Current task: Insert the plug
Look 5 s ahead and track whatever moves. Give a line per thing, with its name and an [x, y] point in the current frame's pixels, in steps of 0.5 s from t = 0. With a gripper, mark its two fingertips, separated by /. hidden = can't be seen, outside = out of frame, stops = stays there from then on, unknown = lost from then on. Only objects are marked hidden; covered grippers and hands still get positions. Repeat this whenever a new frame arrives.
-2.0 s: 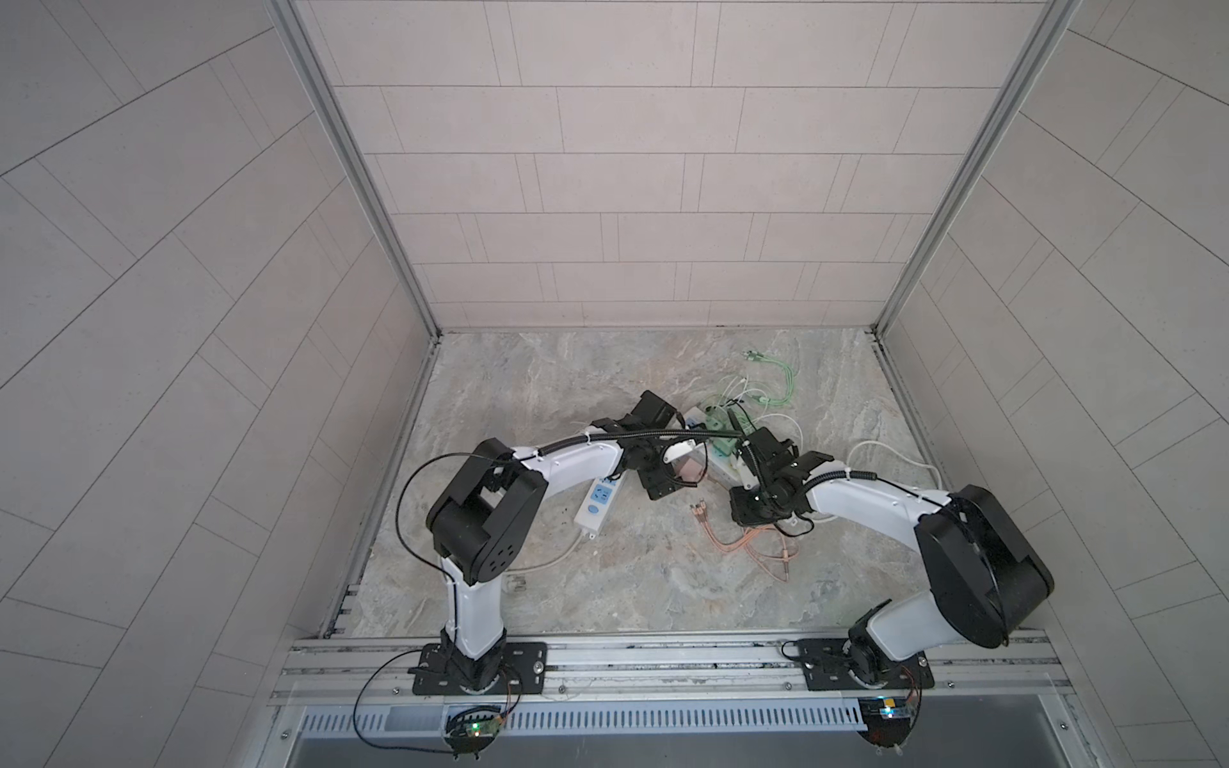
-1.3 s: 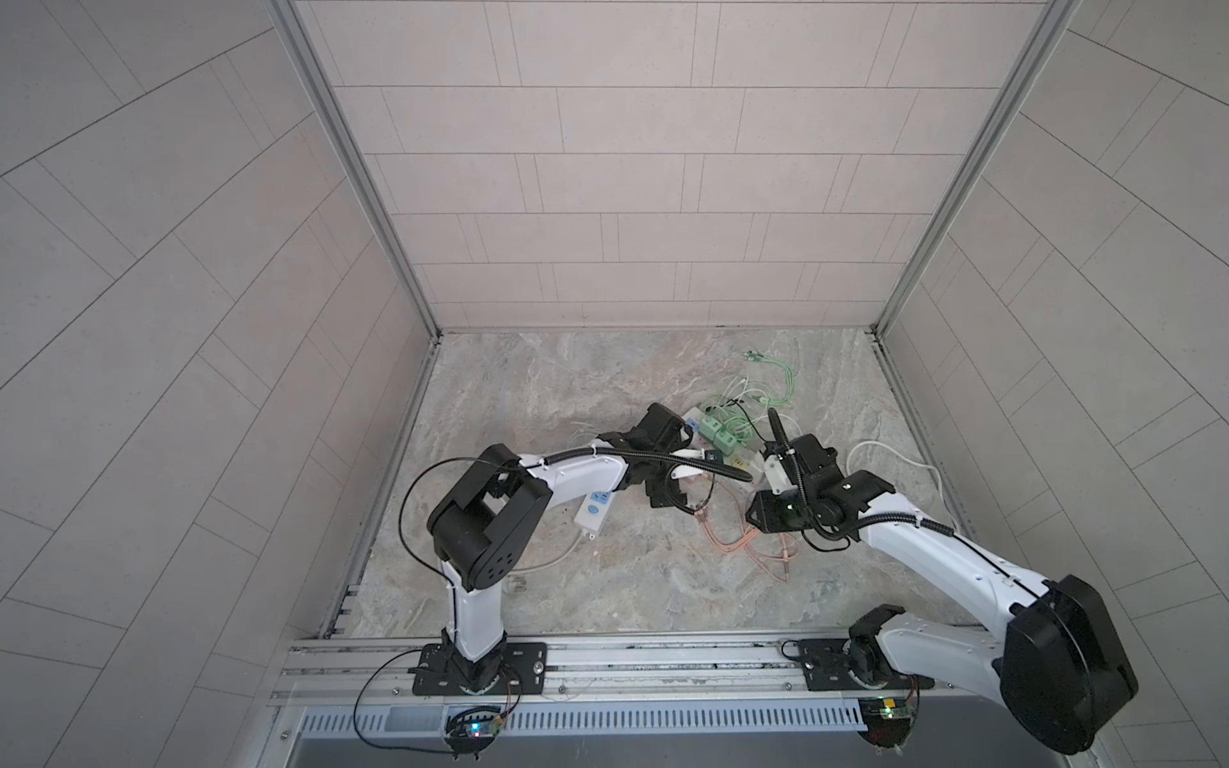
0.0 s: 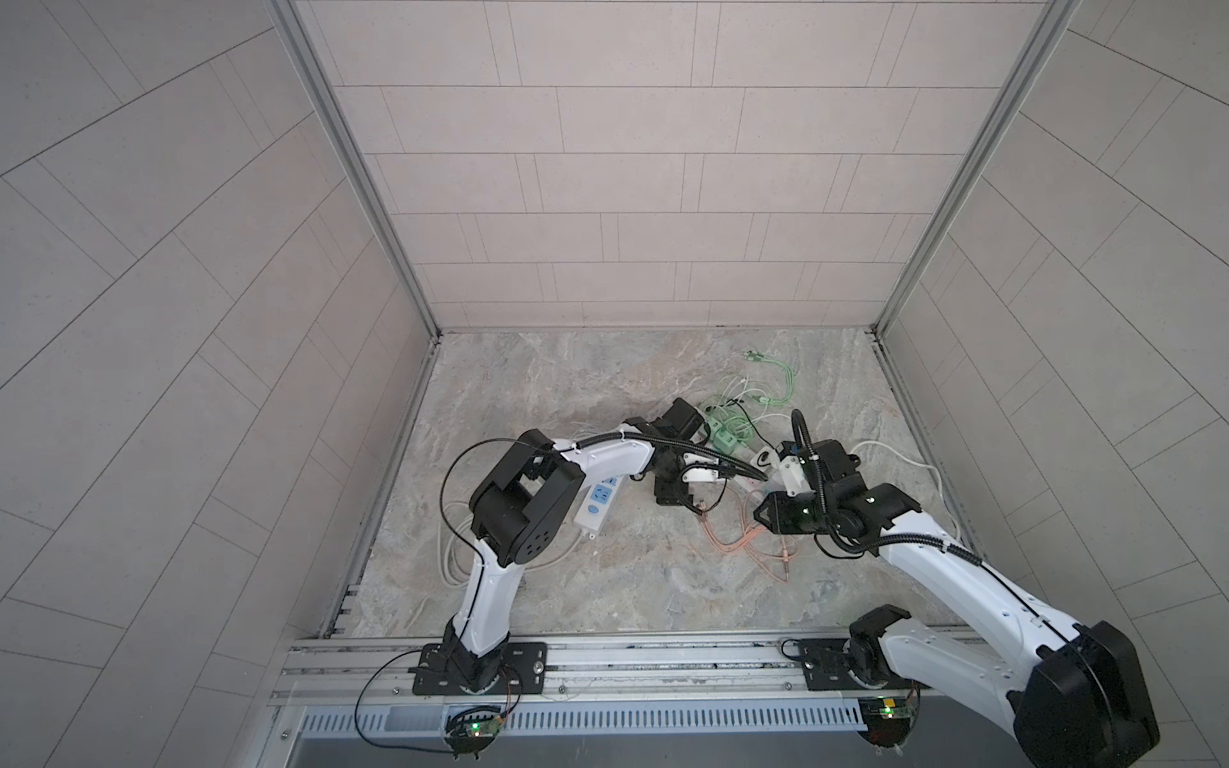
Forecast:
pink plug with orange cable: [707, 478] [705, 478] [701, 484] [697, 491] [695, 494] [695, 496] [695, 497] [685, 500] stops
left gripper: [699, 505]/[710, 470] [700, 505]/[709, 470] [699, 505]/[703, 475] [692, 506]/[696, 480] [690, 508]/[694, 482] [692, 509]/[695, 483] [693, 510]/[697, 484] [664, 509]/[658, 482] [628, 507]/[609, 479] [593, 495]/[573, 481] [604, 501]/[584, 491]
right gripper: [757, 518]/[761, 501] [748, 520]/[752, 505] [728, 511]/[731, 500] [707, 504]/[709, 491] [698, 504]/[701, 488] [694, 505]/[697, 489] [690, 507]/[694, 489] [682, 508]/[686, 490] stops

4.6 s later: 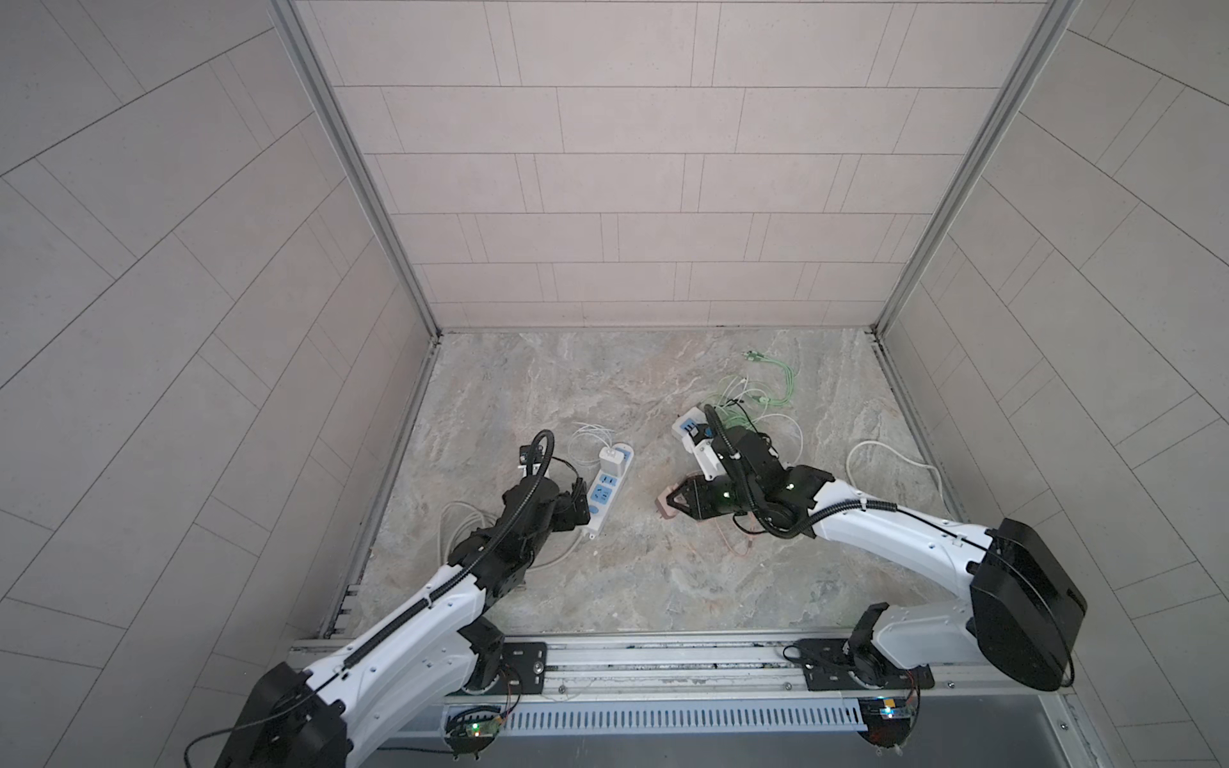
pink plug with orange cable: [670, 503] [679, 501] [688, 499] [698, 503] [699, 514] [680, 499] [659, 461] [670, 465] [649, 467] stops
small white and blue power strip: [605, 488] [612, 489] [626, 494] [659, 512] [660, 507] [647, 499] [636, 472] stops
left gripper: [586, 492]/[566, 482] [609, 503]/[589, 494] [634, 516]/[614, 505] [656, 528]/[641, 512] [655, 527]/[640, 511] [655, 522]/[632, 511] [666, 499]/[641, 493] [657, 490]/[634, 486] [630, 490]/[609, 484] stops
right gripper: [670, 509]/[676, 492] [679, 507]/[684, 490] [688, 505]/[694, 490] [698, 506]/[704, 492] [697, 515]/[703, 500] [678, 497]/[684, 484] [653, 459]/[661, 447] [666, 463]/[674, 451] [648, 472]/[645, 455] stops

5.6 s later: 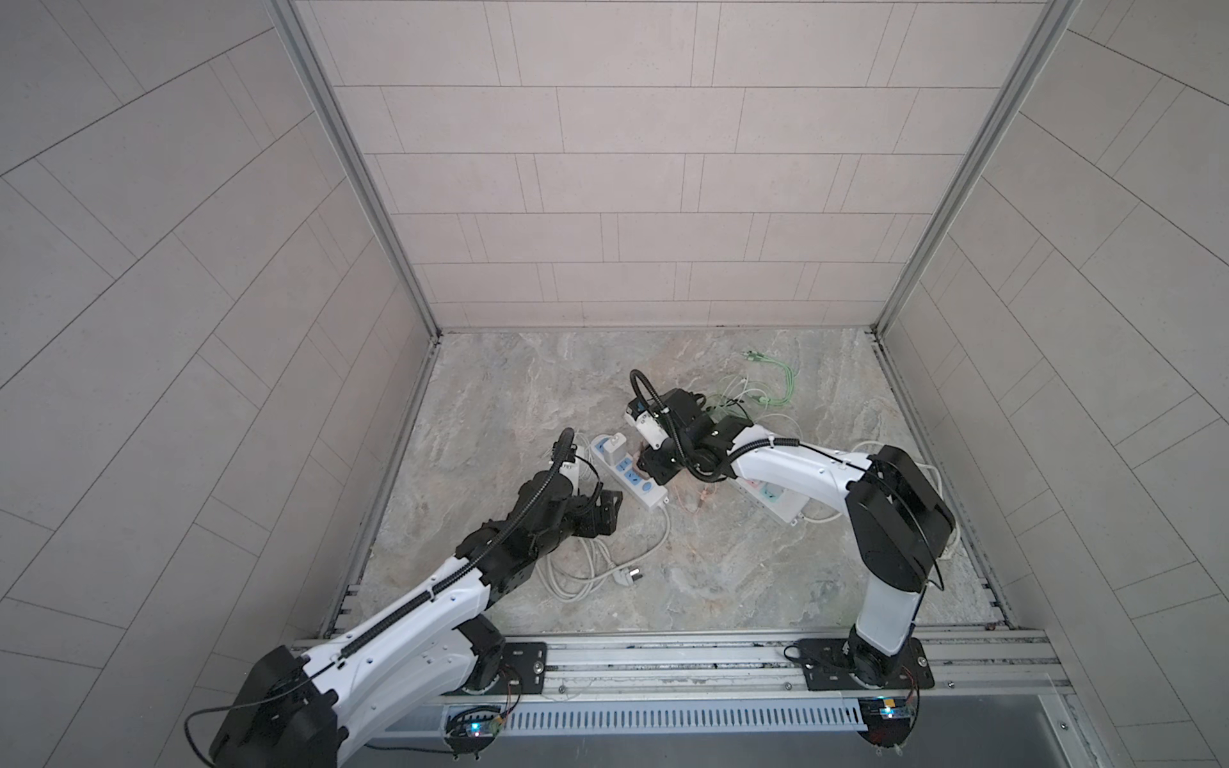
left gripper: [622, 495]/[601, 484] [620, 497]/[599, 486] [619, 497]/[599, 486] [618, 497]/[599, 486] [618, 497]/[599, 486] [615, 496]/[596, 484] [591, 485]/[574, 479] [569, 469]/[539, 467] [560, 453]/[497, 461] [535, 441]/[468, 452] [544, 438]/[476, 440]
right gripper: [643, 470]/[639, 455] [647, 472]/[643, 455] [642, 471]/[639, 453] [639, 470]/[638, 453] [639, 470]/[638, 453] [641, 475]/[634, 458] [635, 473]/[629, 454] [635, 472]/[630, 453] [652, 484]/[653, 455] [738, 477]/[735, 447] [790, 442]/[844, 442]

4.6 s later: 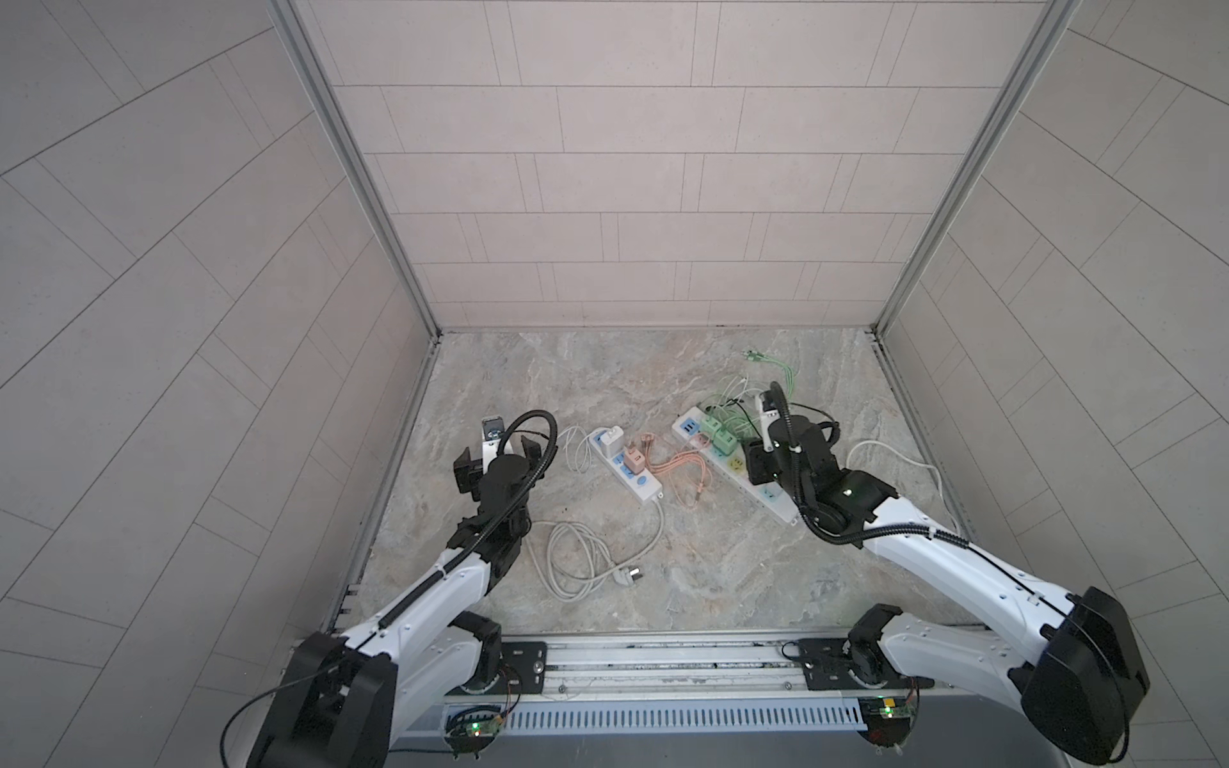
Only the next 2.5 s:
right gripper: [751, 476]/[747, 445] [796, 437]/[858, 442] [797, 448]/[858, 450] [789, 435]/[853, 435] stops

